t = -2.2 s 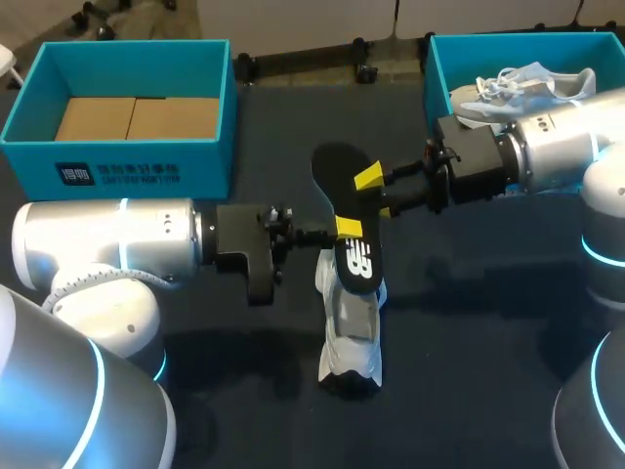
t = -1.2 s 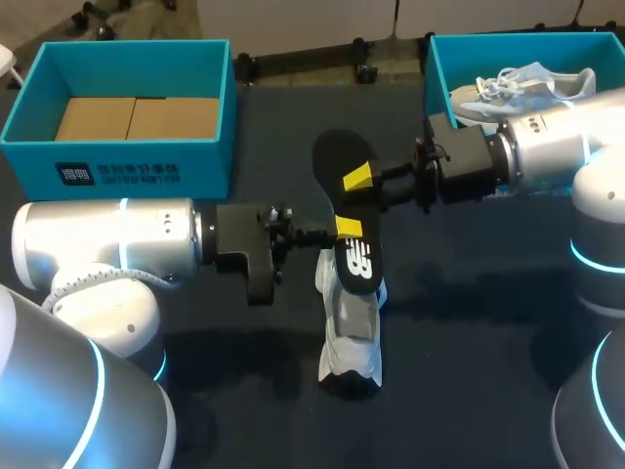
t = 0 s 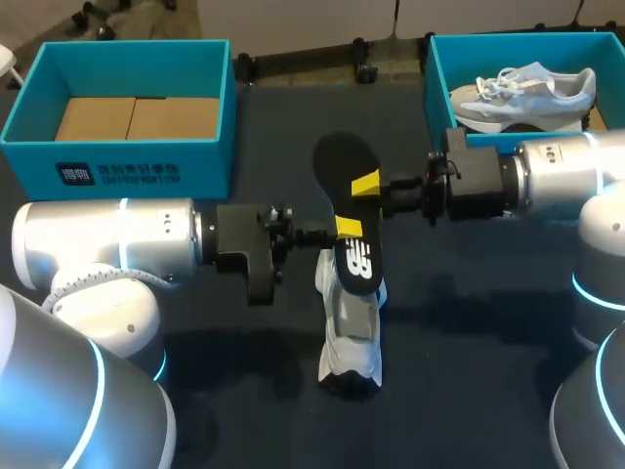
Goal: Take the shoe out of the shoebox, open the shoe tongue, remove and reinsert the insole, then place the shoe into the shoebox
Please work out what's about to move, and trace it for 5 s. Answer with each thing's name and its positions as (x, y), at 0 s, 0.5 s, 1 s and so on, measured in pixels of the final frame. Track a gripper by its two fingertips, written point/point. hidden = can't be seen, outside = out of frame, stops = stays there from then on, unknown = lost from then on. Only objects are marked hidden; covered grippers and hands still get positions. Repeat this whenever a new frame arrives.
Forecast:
black insole with white logo: (351, 210) (351, 203) (353, 215) (352, 223) stops
robot's left gripper: (360, 232)/(359, 233) (361, 233)/(360, 237) (344, 210)/(332, 242) (305, 173)/(282, 218) (285, 129)/(249, 176) (318, 112)/(268, 153) (347, 100)/(287, 131) (362, 106)/(298, 123) (388, 113)/(324, 122) (383, 124)/(318, 144) (348, 120)/(288, 152)
robot's right gripper: (352, 191)/(354, 203) (353, 199)/(354, 201) (356, 211)/(356, 212) (353, 218)/(353, 219) stops

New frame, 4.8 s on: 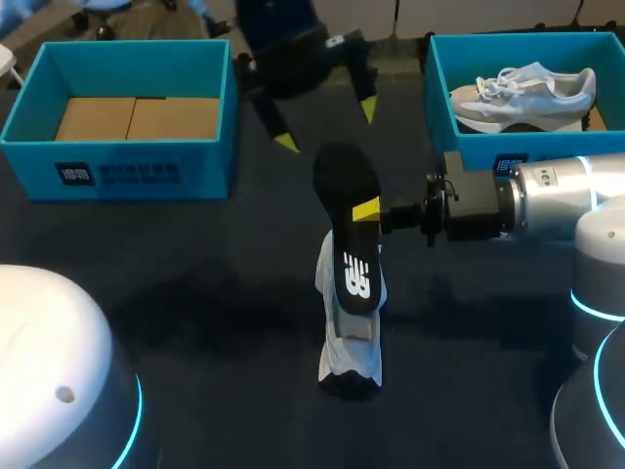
black insole with white logo: (352, 225) (352, 225) (352, 225) (352, 225) (352, 225) (350, 227) (345, 231) (344, 232) (340, 240) (336, 250) (332, 260)
robot's left gripper: (361, 119)/(297, 147) (334, 108)/(282, 149) (310, 103)/(275, 154) (290, 148)/(269, 188) (283, 151)/(276, 194) (314, 175)/(310, 216) (330, 175)/(327, 214) (337, 190)/(335, 209) (345, 195)/(343, 205) (350, 202)/(350, 205) (343, 221)/(343, 224)
robot's right gripper: (353, 217)/(353, 219) (353, 217)/(353, 219) (353, 217)/(353, 219) (353, 217)/(353, 219) (353, 217)/(353, 219) (352, 218)/(352, 219) (345, 222)/(346, 224) (345, 223)/(345, 224) (345, 222)/(345, 224) (345, 222)/(345, 225) (369, 222)/(373, 245)

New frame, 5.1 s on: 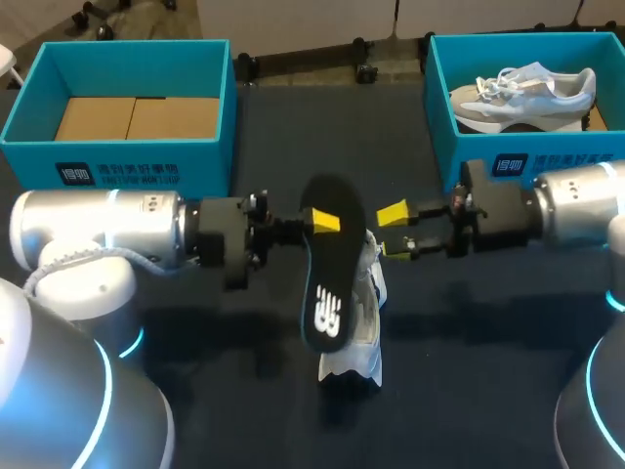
black insole with white logo: (331, 262) (307, 320) (292, 355) (289, 371) (289, 382) (291, 391) (294, 390) (294, 387) (296, 379) (304, 369) (317, 353)
robot's left gripper: (338, 228)/(337, 231) (315, 276)/(314, 280) (302, 317)/(301, 321) (309, 340)/(309, 344) (315, 344)/(315, 348) (310, 359)/(309, 363) (315, 355)/(315, 359) (315, 350)/(315, 353) (319, 344)/(319, 348) (327, 338)/(327, 342) (340, 329)/(340, 333)
robot's right gripper: (379, 223)/(383, 248) (425, 233)/(426, 249) (442, 238)/(442, 247) (461, 262)/(453, 247) (463, 289)/(453, 258) (445, 309)/(432, 268) (426, 330)/(418, 285) (417, 333)/(417, 290) (408, 340)/(410, 297) (400, 342)/(405, 299) (399, 342)/(404, 300)

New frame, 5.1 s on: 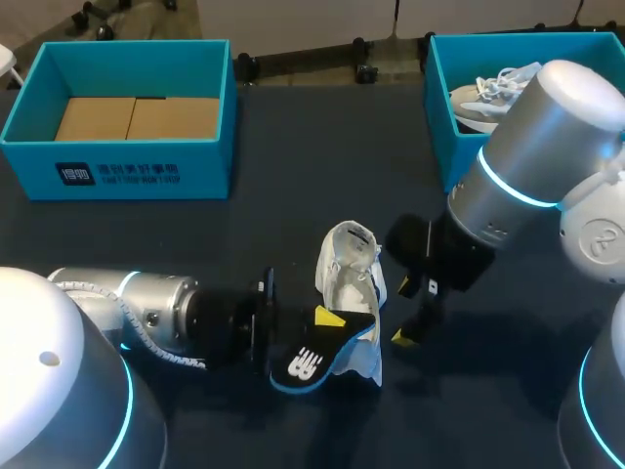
black insole with white logo: (319, 349) (332, 342) (331, 341) (331, 337) (336, 330) (343, 326) (350, 323) (354, 326) (355, 334) (356, 333) (357, 326)
robot's left gripper: (343, 327)/(343, 332) (355, 326)/(354, 331) (354, 328)/(354, 332) (352, 325)/(351, 329) (355, 321)/(354, 325) (355, 318)/(354, 322) (357, 314)/(357, 318) (359, 314)/(359, 318) (362, 311)/(360, 326) (365, 314)/(362, 330) (362, 317)/(361, 321)

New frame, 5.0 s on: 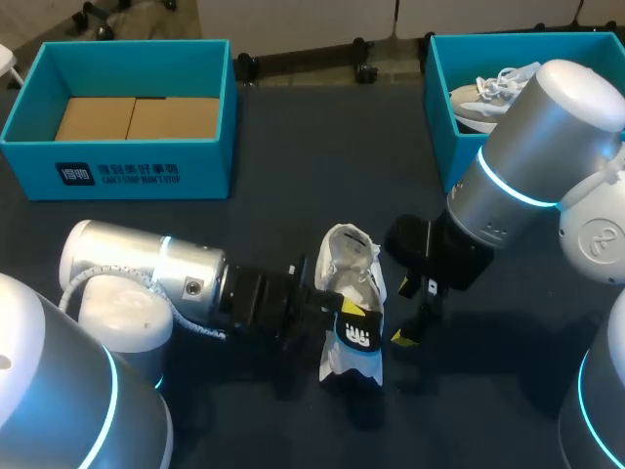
black insole with white logo: (357, 326) (355, 313) (355, 314) (355, 309) (355, 306) (357, 302) (356, 301) (356, 304) (355, 302) (354, 301) (350, 298)
robot's left gripper: (362, 317)/(361, 321) (362, 313)/(361, 317) (366, 310)/(363, 324) (367, 323)/(366, 327) (364, 315)/(363, 319) (369, 304)/(366, 322) (364, 318)/(363, 322) (362, 315)/(361, 318) (365, 306)/(365, 312) (365, 308)/(364, 320) (355, 312)/(355, 316)

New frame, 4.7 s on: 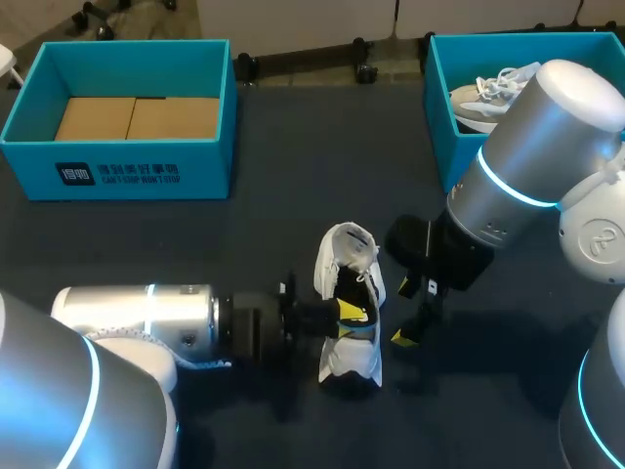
robot's left gripper: (362, 317)/(361, 321) (361, 311)/(361, 314) (359, 314)/(358, 320) (356, 320)/(356, 323) (366, 309)/(363, 324) (353, 312)/(349, 332) (356, 322)/(356, 325) (356, 310)/(348, 335) (341, 304)/(331, 329) (332, 305)/(327, 312) (328, 298)/(327, 299)
robot's right gripper: (399, 342)/(404, 299) (399, 342)/(404, 299) (399, 342)/(404, 299) (399, 342)/(404, 299) (399, 342)/(404, 299) (399, 342)/(404, 299) (399, 342)/(404, 299) (399, 342)/(404, 299) (402, 338)/(406, 296) (457, 314)/(454, 272) (495, 308)/(483, 265)

